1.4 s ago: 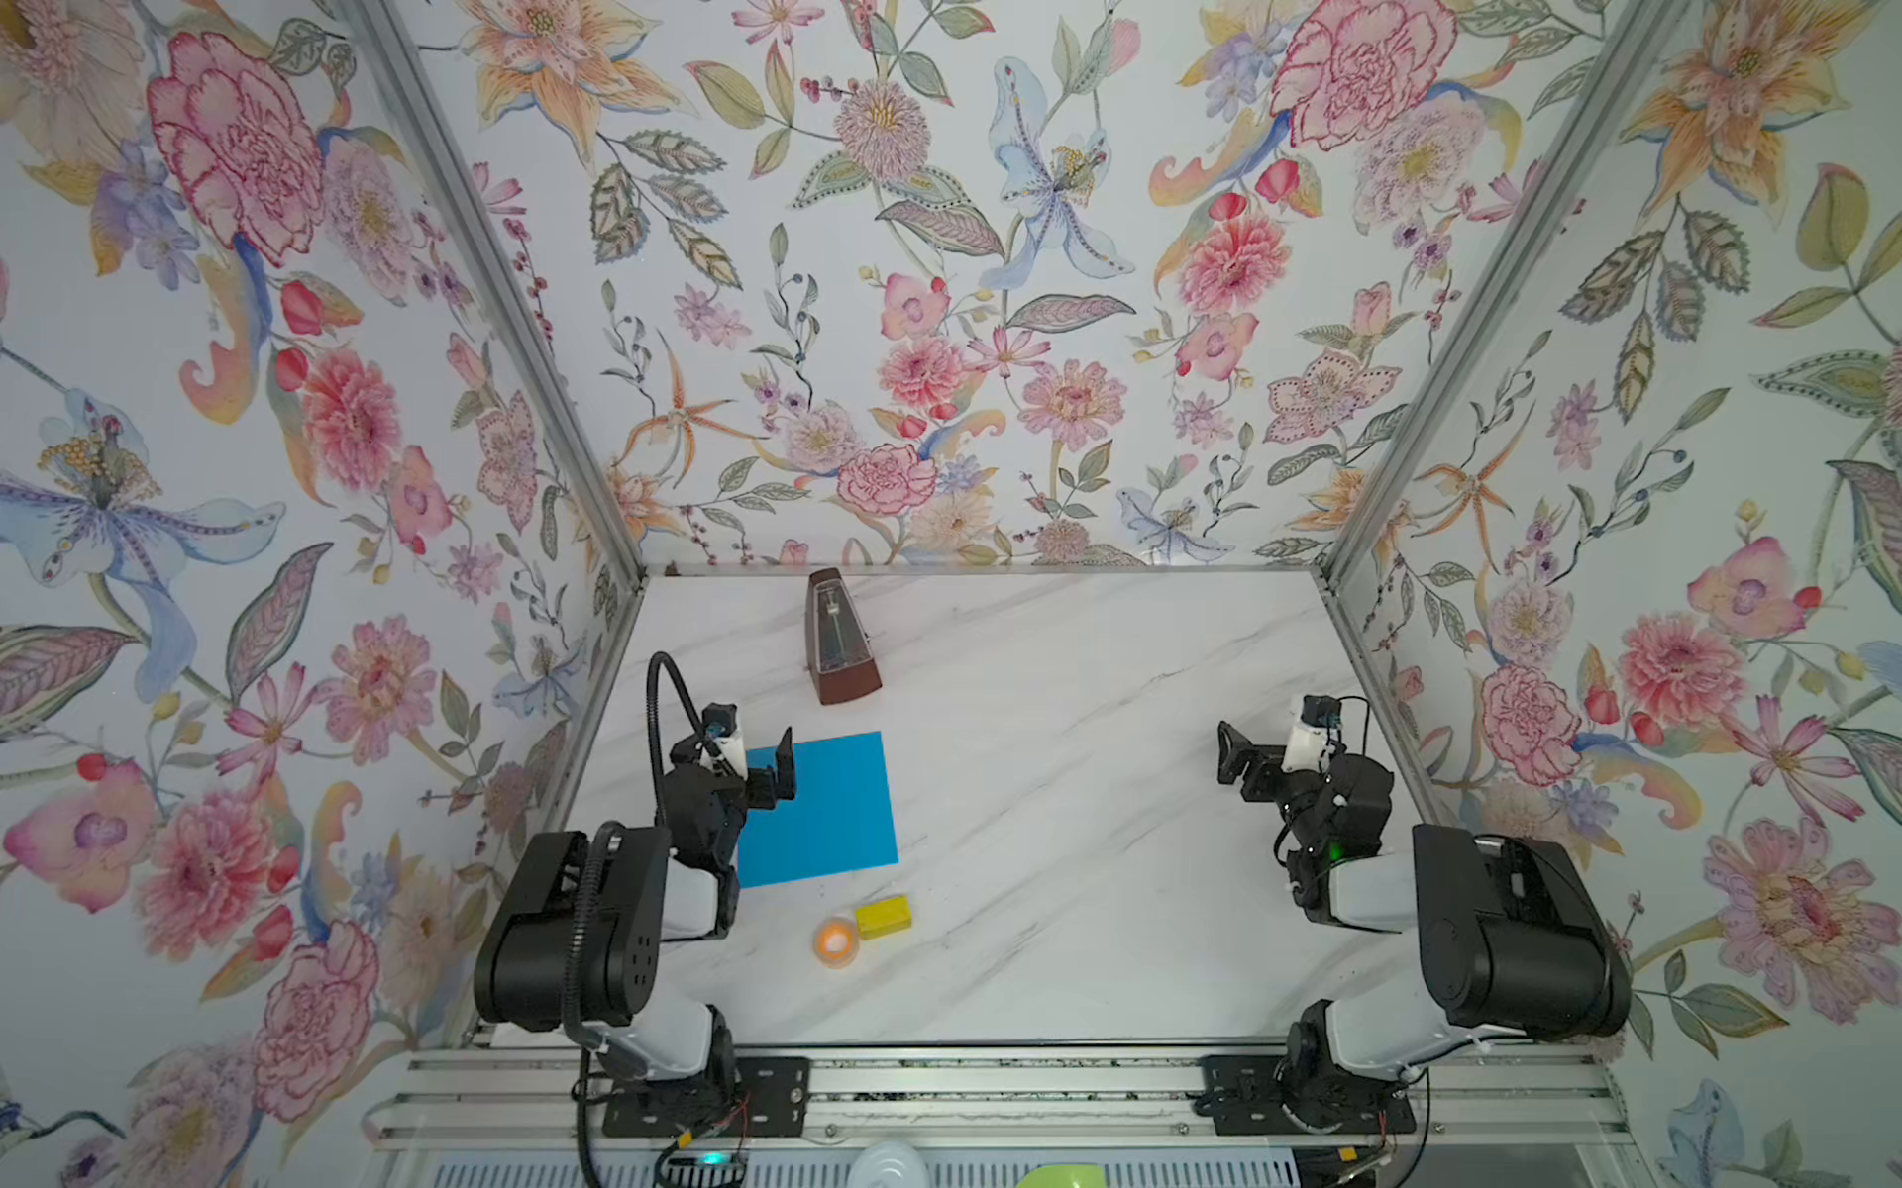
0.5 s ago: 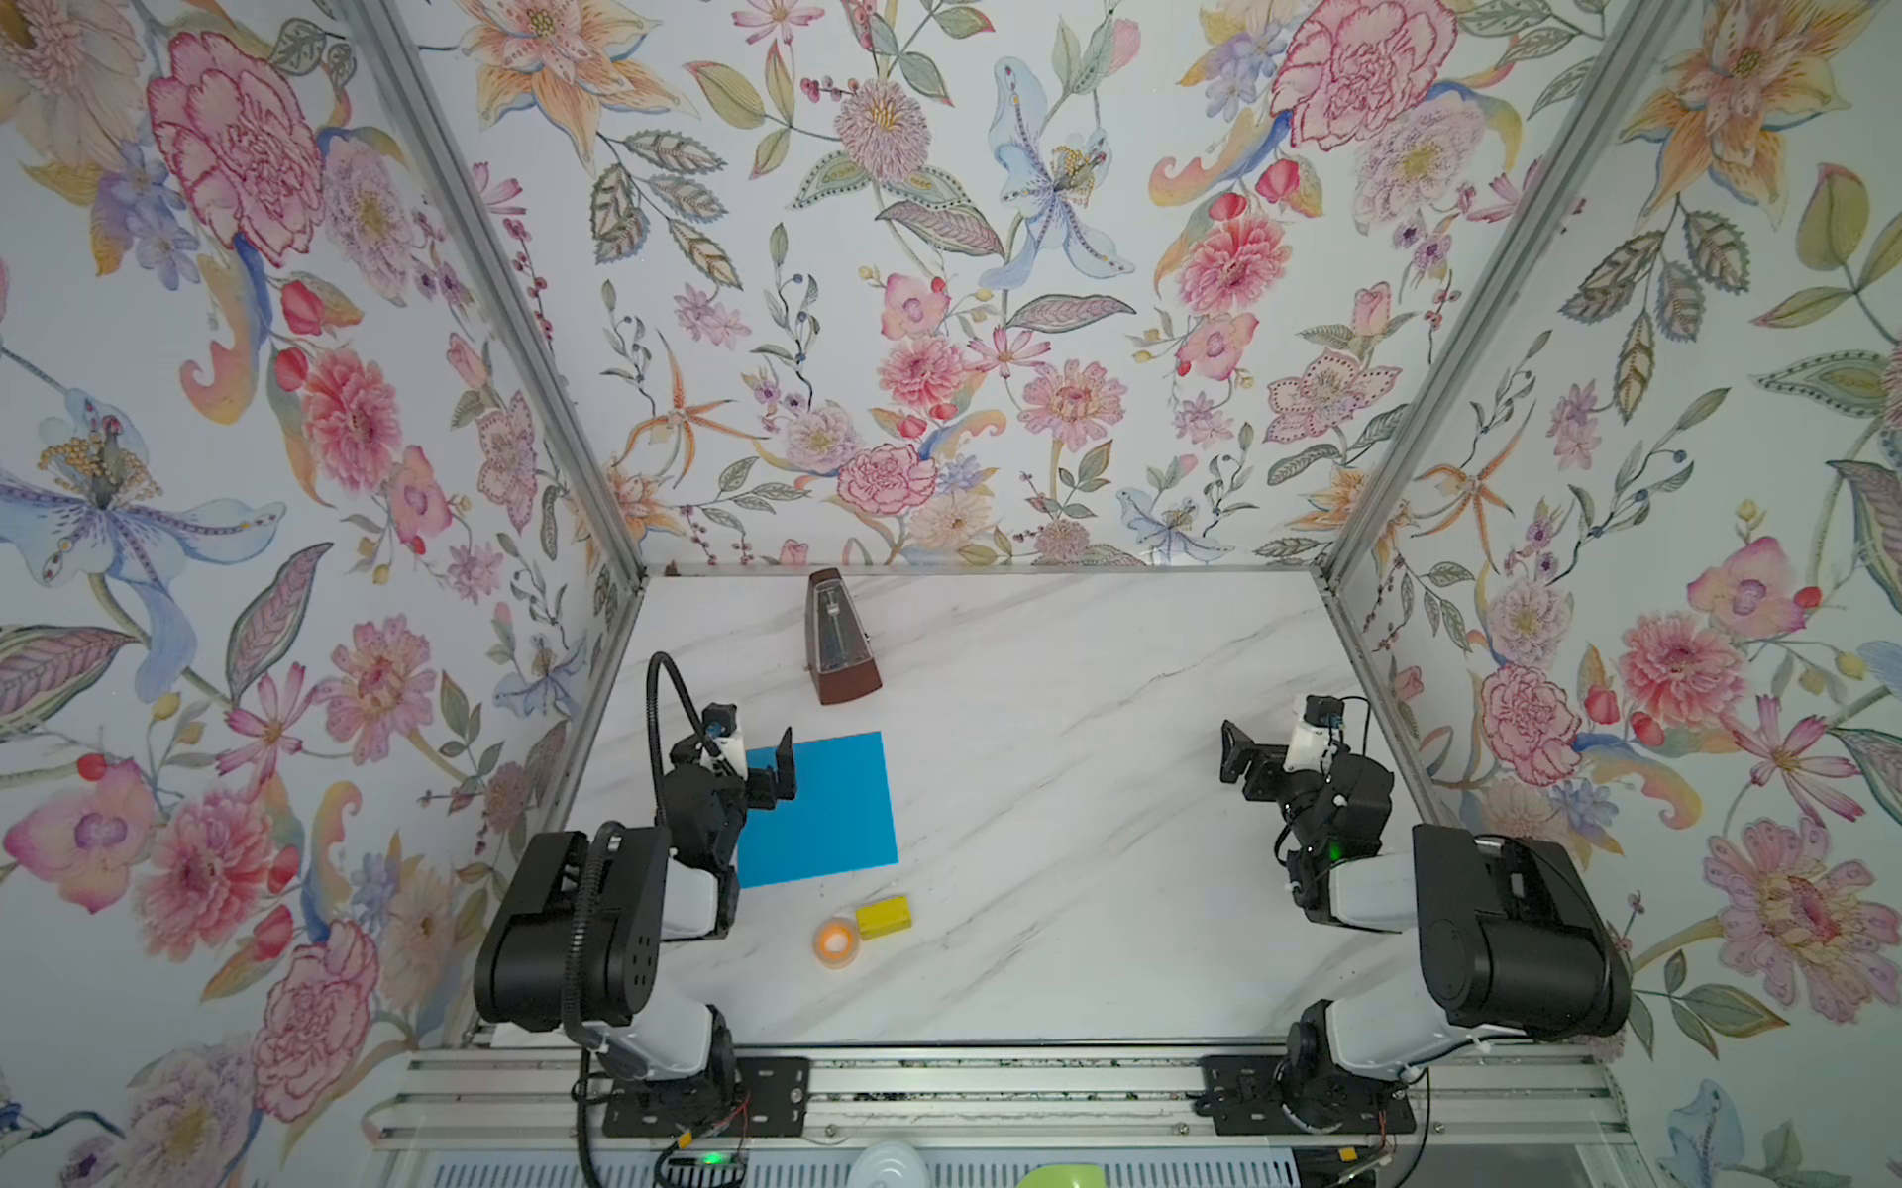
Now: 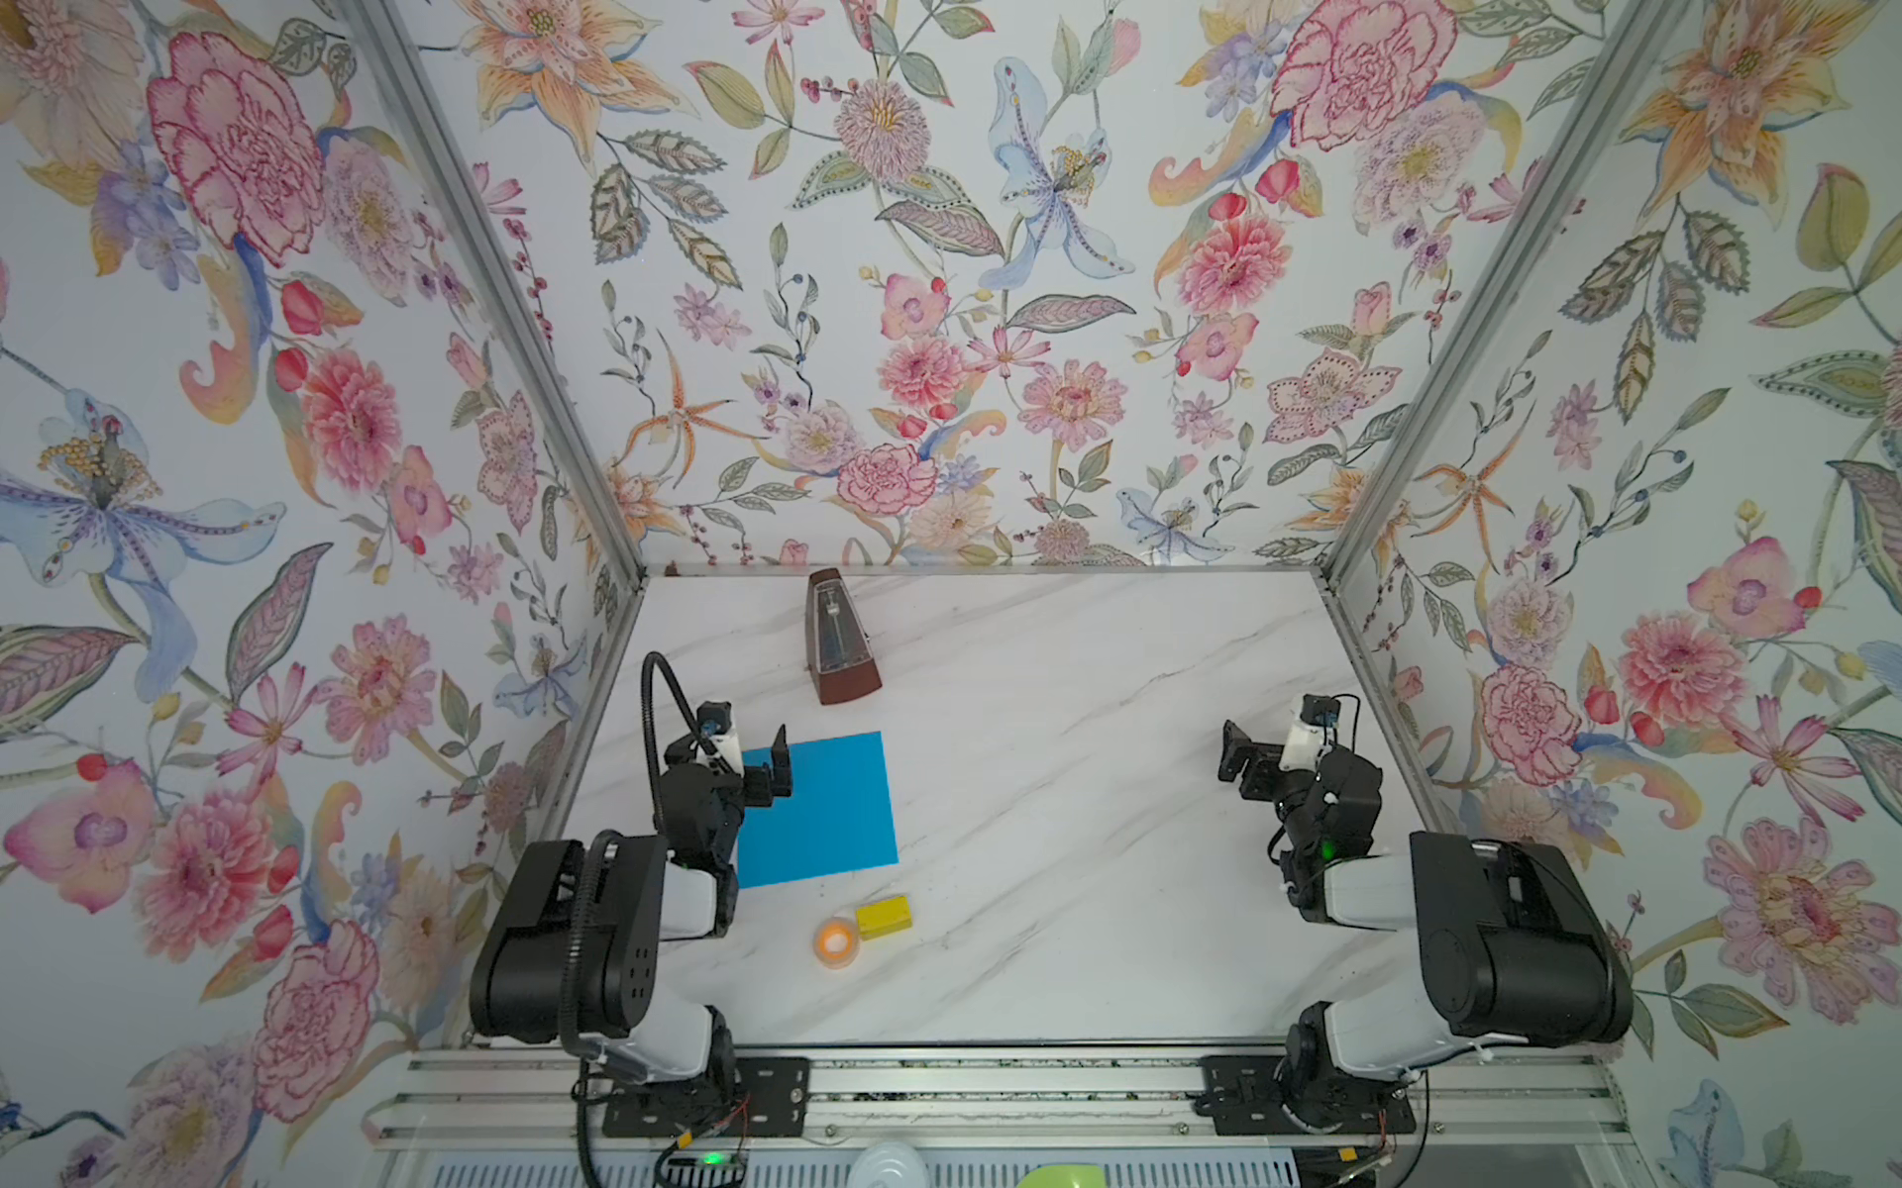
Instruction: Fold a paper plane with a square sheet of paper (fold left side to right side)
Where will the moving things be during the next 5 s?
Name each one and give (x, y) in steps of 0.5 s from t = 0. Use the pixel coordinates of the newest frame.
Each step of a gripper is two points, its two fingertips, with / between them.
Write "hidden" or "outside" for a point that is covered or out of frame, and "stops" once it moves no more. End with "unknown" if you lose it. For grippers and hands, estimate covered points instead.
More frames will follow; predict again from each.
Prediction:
blue square paper sheet: (814, 808) (814, 808) (814, 808) (814, 808) (912, 811) (948, 817) (963, 820) (997, 830) (1025, 840) stops
robot's left gripper: (709, 727)/(781, 729) (732, 684)/(808, 685) (784, 719)/(852, 718) (830, 785)/(890, 780) (926, 788)/(981, 782) (967, 782)/(1021, 770) (909, 741)/(962, 730) (905, 753)/(956, 745) (937, 783)/(974, 780) (954, 792)/(966, 791) (975, 802)/(975, 802)
robot's right gripper: (1229, 724)/(1299, 731) (1236, 700)/(1308, 711) (1144, 725)/(1208, 720) (1101, 739)/(1151, 746) (1081, 747)/(1120, 761) (1046, 782)/(1064, 793) (993, 799)/(999, 803) (1019, 829)/(1025, 831) (1056, 838)/(1064, 841) (1056, 836)/(1065, 839) (1081, 799)/(1106, 811)

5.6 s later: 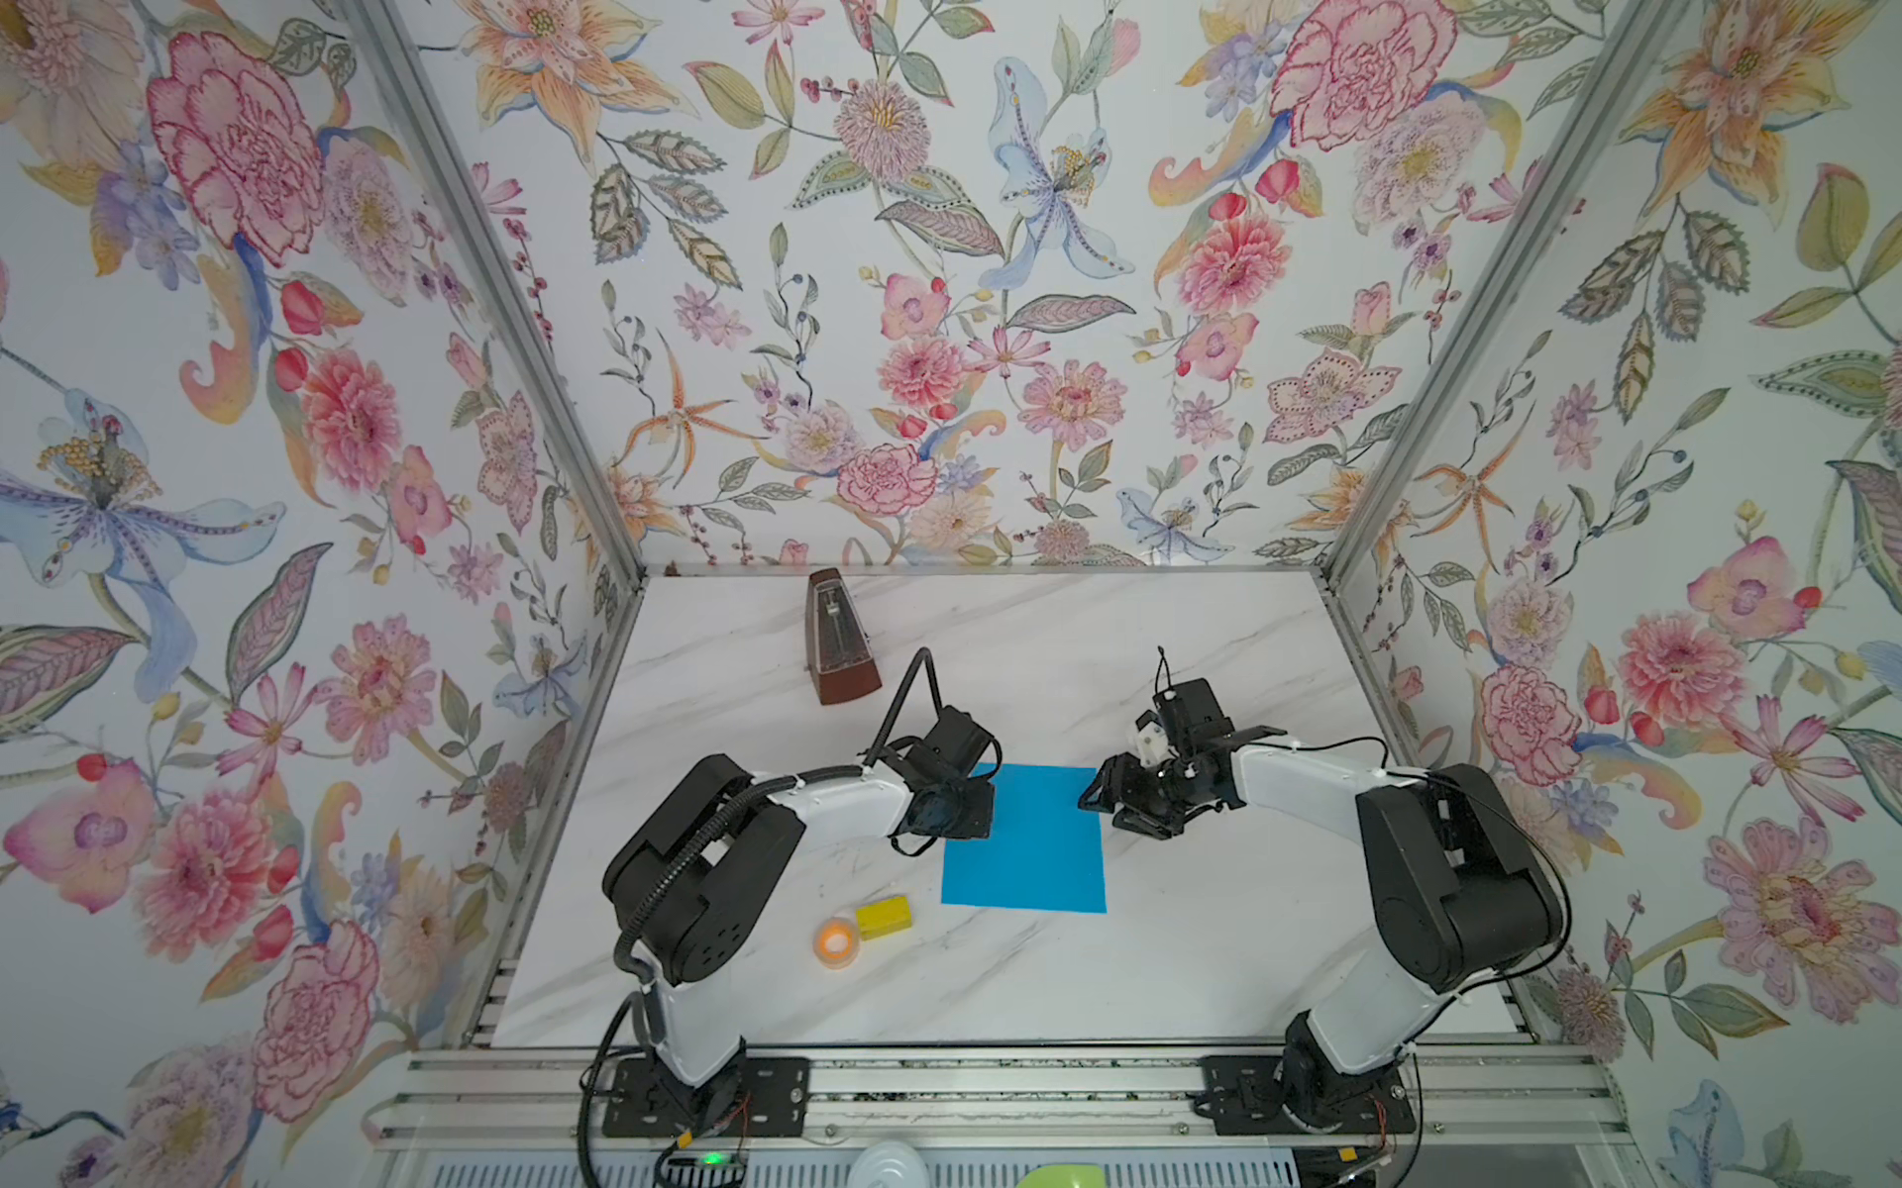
blue square paper sheet: (1025, 838) (1023, 827) (1015, 828) (1021, 831) (1022, 830) (1037, 805) (1094, 739) (1103, 677) (1091, 672) (1083, 713) (1087, 724)
robot's left gripper: (974, 818)/(974, 818) (977, 817)/(977, 817) (976, 807)/(976, 807) (974, 804)/(974, 804) (974, 804)/(974, 804) (964, 803)/(964, 803) (938, 718)/(965, 721) (948, 686)/(992, 715) (965, 671)/(1007, 716) (977, 668)/(1011, 712) (989, 680)/(1000, 698)
robot's right gripper: (1081, 803)/(1112, 821) (1034, 788)/(1062, 809) (1012, 801)/(1037, 828) (1055, 813)/(1073, 836) (1078, 829)/(1084, 836) (1085, 811)/(1085, 811) (1104, 722)/(1104, 722) (1142, 697)/(1142, 697) (1165, 708)/(1165, 708) stops

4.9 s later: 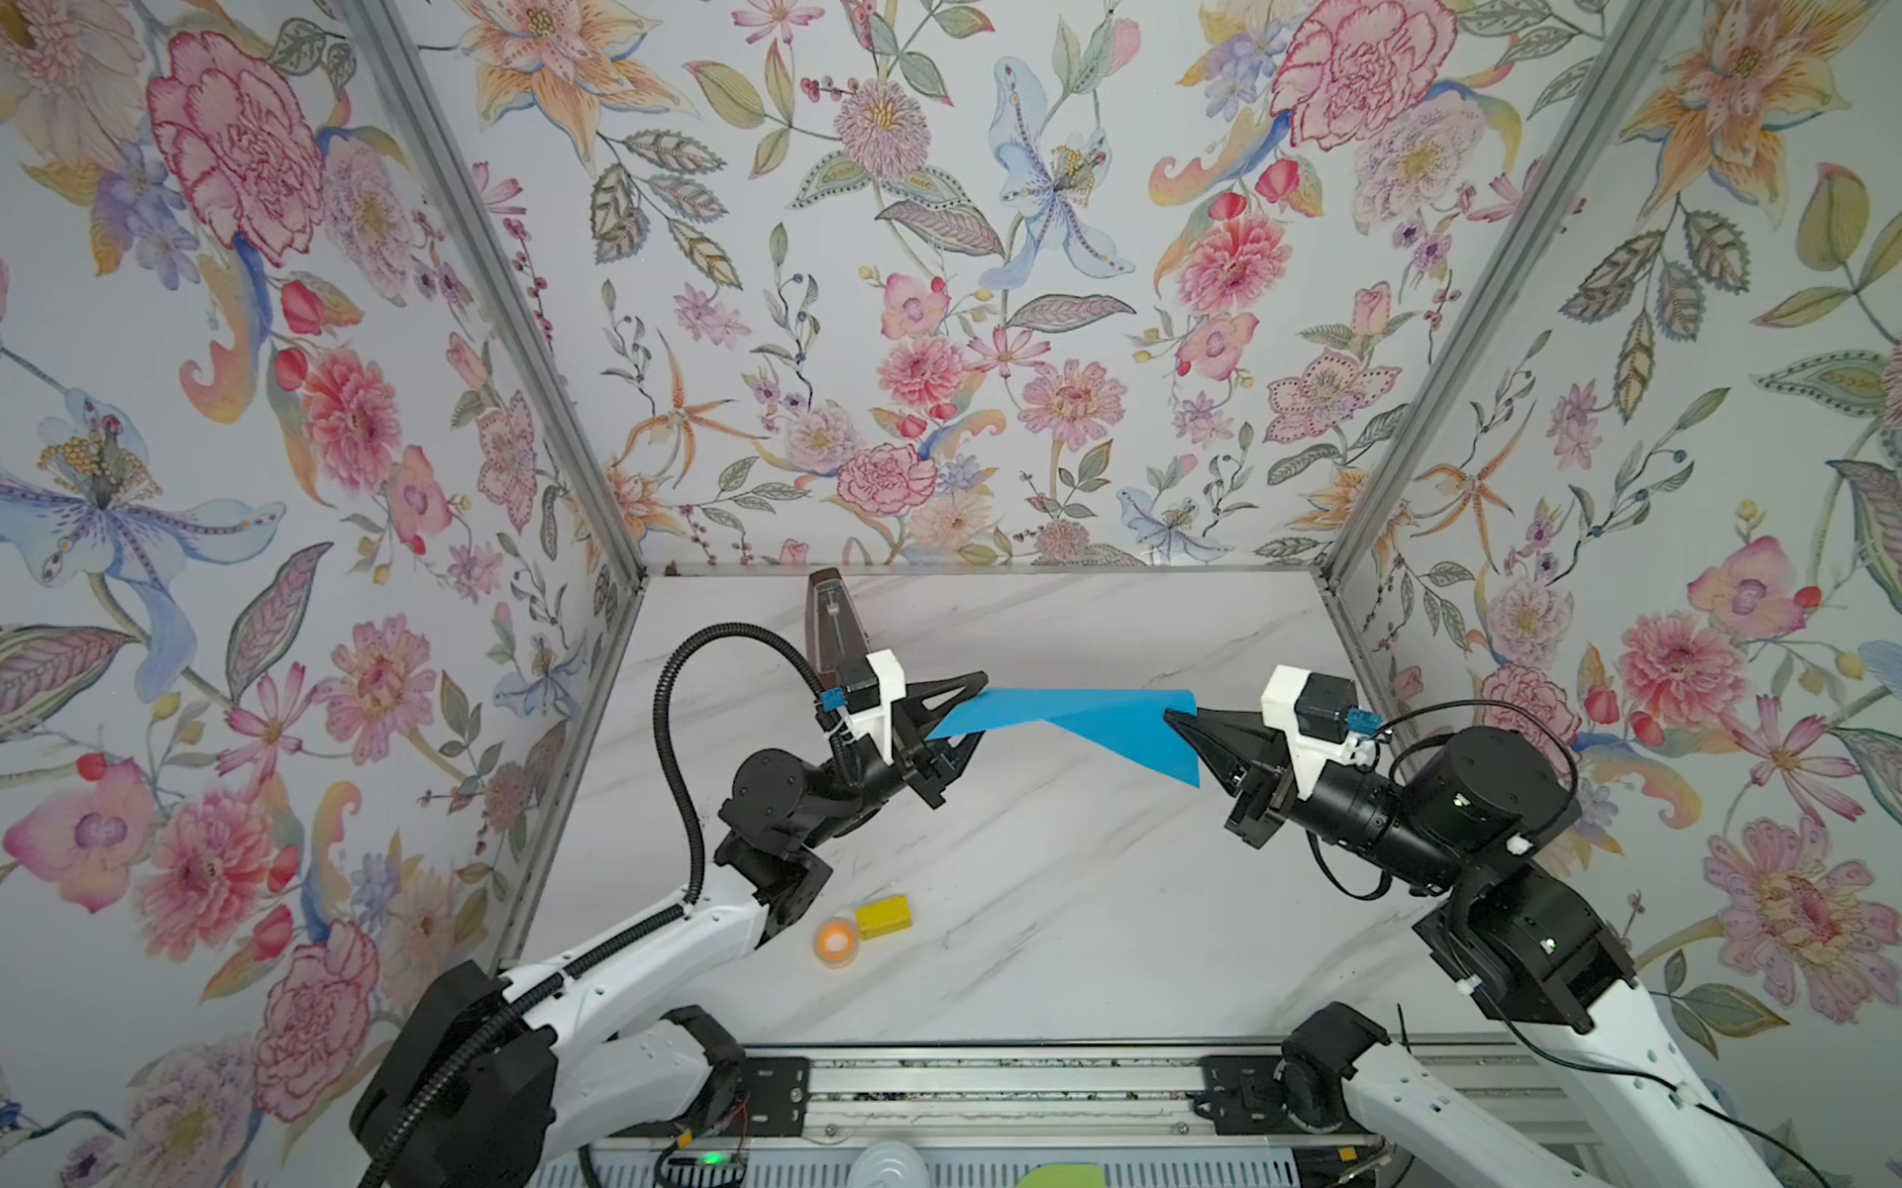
blue square paper sheet: (1088, 725) (1085, 721) (1083, 718) (1071, 761) (1044, 852) (1021, 849) (1001, 846) (996, 846) (1012, 842) (1030, 838) (1036, 838)
robot's left gripper: (987, 679)/(1002, 699) (991, 684)/(996, 691) (999, 691)/(999, 692) (1028, 768)/(1028, 768) (978, 829)/(979, 829) (947, 828)/(947, 828) (941, 827)/(941, 827) (933, 833)/(958, 833) (953, 836)/(983, 837) (1001, 817)/(1035, 819) (1010, 821)/(1039, 822)
robot's right gripper: (1163, 709)/(1163, 709) (1166, 707)/(1166, 707) (1158, 708)/(1163, 702) (1153, 702)/(1192, 688) (1096, 749)/(1129, 753) (1062, 810)/(1074, 818) (1054, 835)/(1058, 838) stops

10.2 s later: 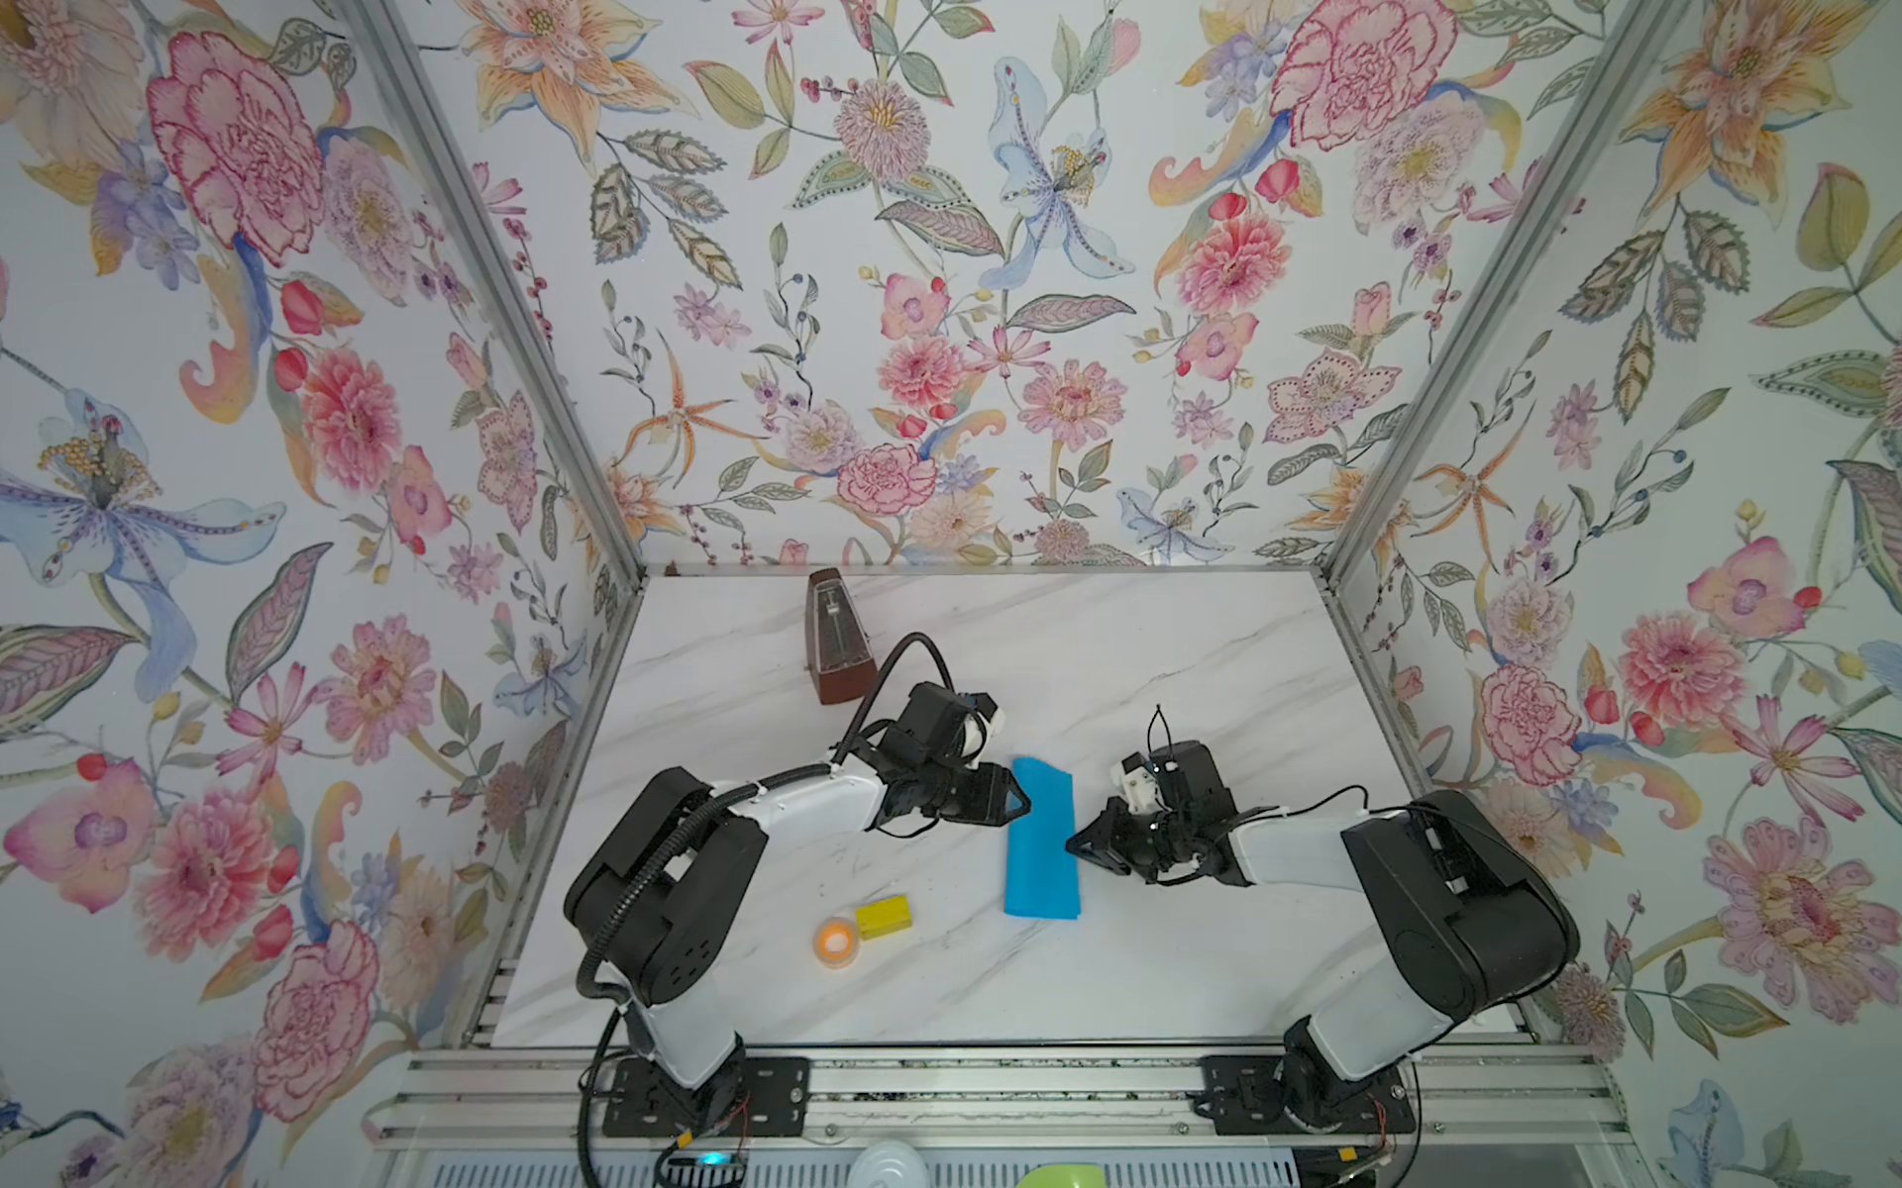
robot's left gripper: (1004, 806)/(1029, 807) (1029, 818)/(1055, 822) (1035, 822)/(1053, 826) (1045, 836)/(1063, 840) (1020, 843)/(1035, 847) (980, 832)/(990, 834) (1025, 812)/(1034, 814) (999, 826)/(1003, 826) (976, 817)/(976, 817) (1027, 804)/(1027, 804) (1001, 809)/(1002, 809)

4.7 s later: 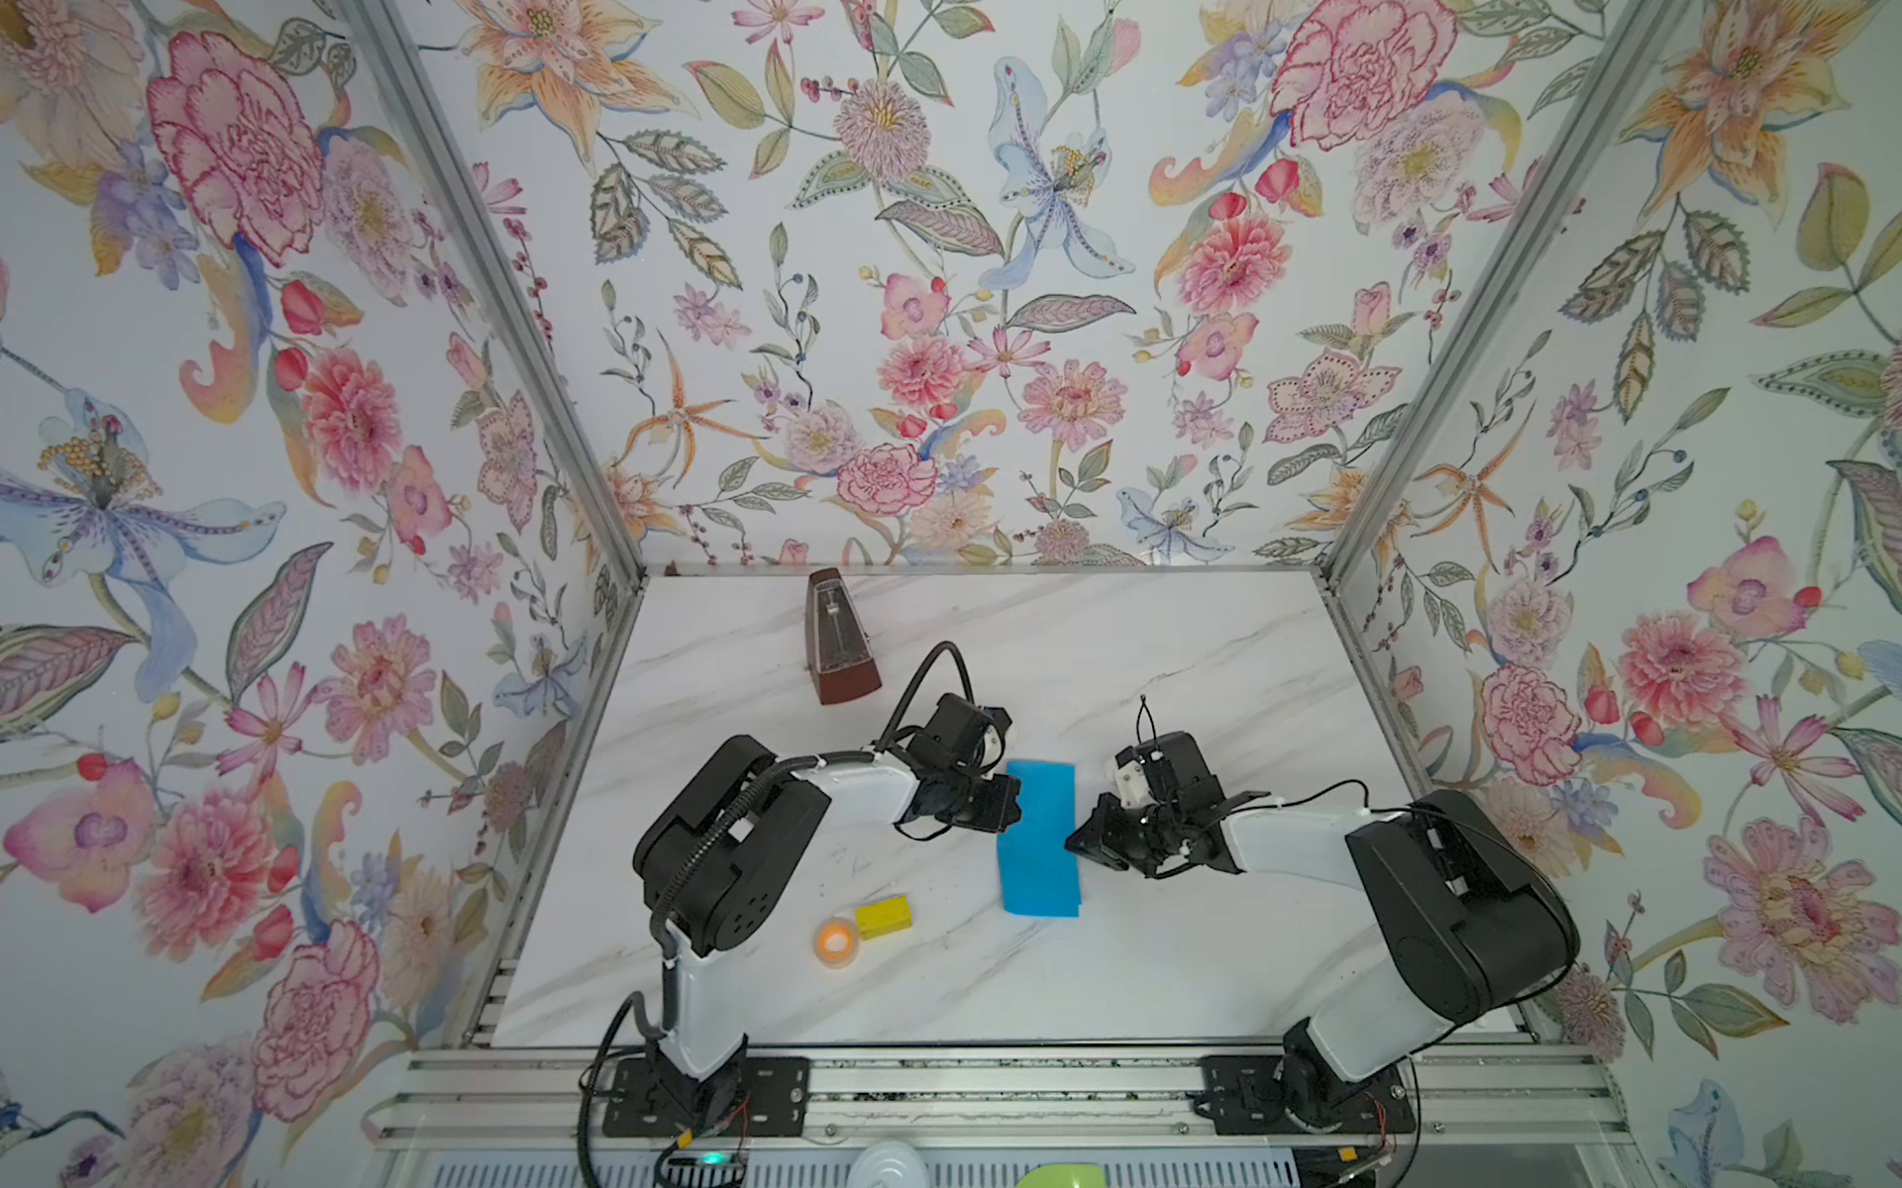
robot's left gripper: (1018, 814)/(1018, 814) (990, 799)/(991, 799) (1017, 793)/(1017, 793) (1006, 792)/(1006, 792) (989, 775)/(990, 775) (1028, 778)/(1028, 778) (988, 767)/(988, 767) (1006, 768)/(1006, 768) (1014, 777)/(1014, 777) (978, 755)/(978, 755) (983, 768)/(983, 768)

